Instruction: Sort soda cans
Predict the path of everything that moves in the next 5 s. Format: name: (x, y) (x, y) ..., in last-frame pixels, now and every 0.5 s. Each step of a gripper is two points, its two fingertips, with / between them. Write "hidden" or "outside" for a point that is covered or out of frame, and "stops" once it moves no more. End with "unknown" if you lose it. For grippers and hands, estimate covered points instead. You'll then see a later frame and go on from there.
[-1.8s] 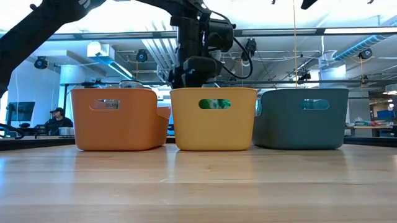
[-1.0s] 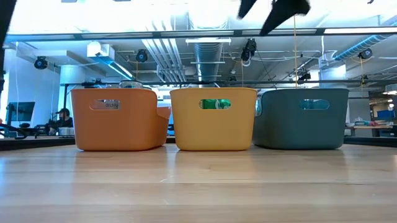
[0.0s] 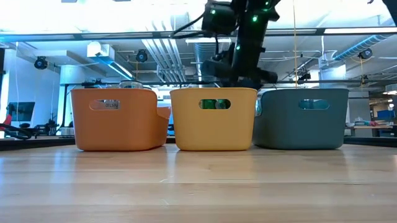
green soda can: hidden hidden hidden hidden hidden hidden hidden hidden hidden (390, 15) (281, 34)
right gripper: (222, 110)/(240, 113) (215, 110)/(231, 113) (207, 110)/(221, 113) (222, 80)/(233, 82) (252, 30)/(259, 30) outside outside outside outside outside (220, 35)/(246, 33)

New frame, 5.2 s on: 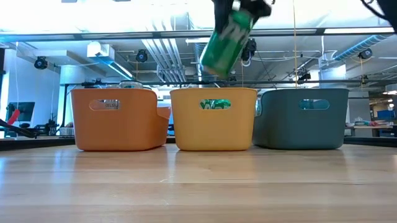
green soda can: (226, 43) (227, 88) (223, 107) (218, 114) stops
right gripper: (220, 35)/(246, 33) (220, 85)/(241, 83) (221, 104)/(239, 101) (224, 84)/(241, 86) (224, 52)/(244, 61) (218, 72)/(245, 77) (213, 91)/(246, 94) (217, 100)/(241, 103) (219, 102)/(234, 105) (211, 73)/(224, 80) (211, 42)/(221, 52)

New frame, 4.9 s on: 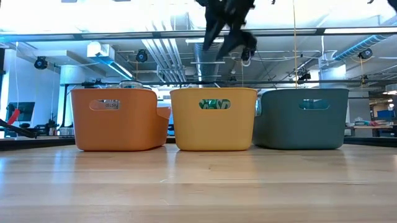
left gripper: outside outside outside (190, 37)/(181, 51) (164, 31)/(160, 47) (138, 25)/(140, 43) (101, 28)/(109, 48) (95, 45)/(106, 64) (100, 53)/(110, 72) (101, 62)/(111, 79) (101, 69)/(112, 84)
right gripper: (205, 51)/(216, 60) (234, 9)/(238, 20) (244, 43)/(247, 46) (294, 40)/(296, 43) (309, 34)/(310, 37) (323, 28)/(325, 32) (312, 57)/(314, 60) stops

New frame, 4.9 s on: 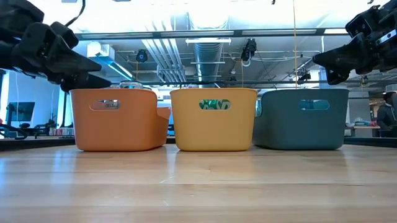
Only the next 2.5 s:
left gripper: (101, 68)/(112, 84) (102, 72)/(112, 86) stops

